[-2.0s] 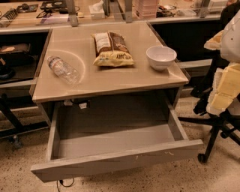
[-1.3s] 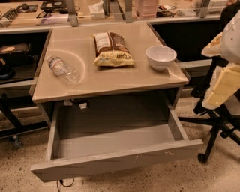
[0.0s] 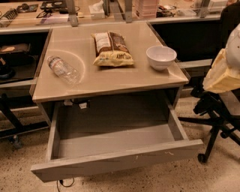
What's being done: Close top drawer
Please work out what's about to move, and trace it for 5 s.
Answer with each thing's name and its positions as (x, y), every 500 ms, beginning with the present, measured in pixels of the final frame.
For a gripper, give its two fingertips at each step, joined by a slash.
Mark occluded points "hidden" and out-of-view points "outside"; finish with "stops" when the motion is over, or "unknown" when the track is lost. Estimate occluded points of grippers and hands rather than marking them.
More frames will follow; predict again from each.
gray wooden drawer: (116, 131) (116, 131) (116, 131) (116, 131) (116, 131) (116, 131) (116, 131) (116, 131) (116, 130) (115, 128) (114, 122)
robot gripper with yellow fingers: (204, 83)/(204, 87) (204, 119)/(204, 123) (196, 157)/(197, 161) (190, 162)/(191, 166) (175, 167)/(175, 171) (164, 165)/(164, 169) (158, 162)/(158, 166) (157, 160)/(157, 163) (155, 158)/(155, 161) (156, 153)/(154, 164) (160, 143)/(154, 177)

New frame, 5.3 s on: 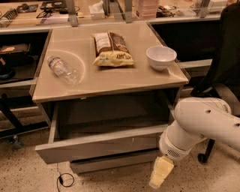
gray wooden drawer: (113, 117) (113, 116) (113, 116) (113, 116) (113, 116) (113, 116) (113, 115) (113, 114) (113, 113) (111, 104) (111, 100)
robot gripper with yellow fingers: (162, 137)/(154, 185) (161, 139)/(154, 182) (158, 145)/(154, 171) (155, 151)/(153, 161) (150, 148)/(150, 152) (146, 140)/(146, 143) (143, 135)/(143, 138) (143, 134)/(143, 138) (144, 134)/(143, 138) (146, 121)/(141, 154) (147, 116)/(140, 159)

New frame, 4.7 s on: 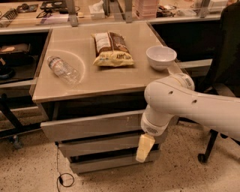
gray wooden drawer: (111, 100) (111, 100) (111, 100) (111, 100) (111, 100) (111, 100) (111, 100) (111, 100) (111, 100) (110, 99) (110, 96)
robot gripper with yellow fingers: (147, 116)/(140, 159) (147, 119)/(141, 156) (145, 125)/(142, 148) (144, 128)/(142, 141) (143, 131)/(143, 135) (141, 126)/(140, 129) (138, 122)/(138, 125) (138, 120)/(137, 123) (137, 119)/(136, 122) (138, 116)/(136, 127) (141, 105)/(134, 142)

